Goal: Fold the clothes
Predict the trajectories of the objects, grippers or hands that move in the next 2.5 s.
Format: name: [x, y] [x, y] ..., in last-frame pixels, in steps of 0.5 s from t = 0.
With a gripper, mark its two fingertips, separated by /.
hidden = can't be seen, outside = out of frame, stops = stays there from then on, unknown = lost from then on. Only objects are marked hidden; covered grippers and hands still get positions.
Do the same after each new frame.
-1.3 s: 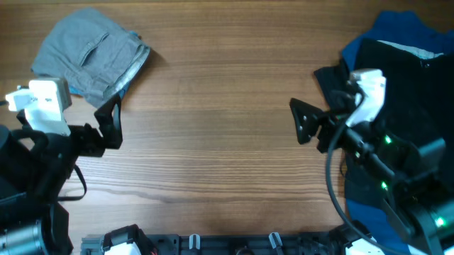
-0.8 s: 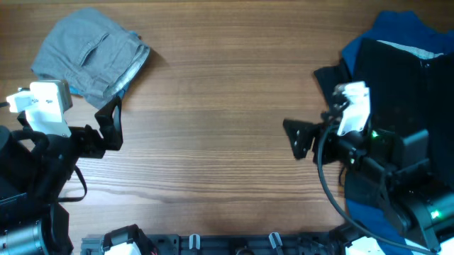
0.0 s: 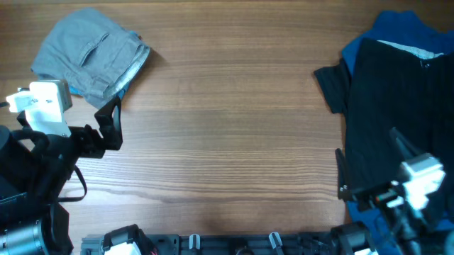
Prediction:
robot's left gripper: [66, 98]/[117, 100] [66, 98]/[117, 100] [66, 98]/[117, 100] [64, 97]/[115, 98] [92, 126]/[138, 128] [114, 136]/[152, 138]
robot's right gripper: [336, 148]/[388, 128] [315, 134]/[351, 129] [312, 134]/[347, 129] stops

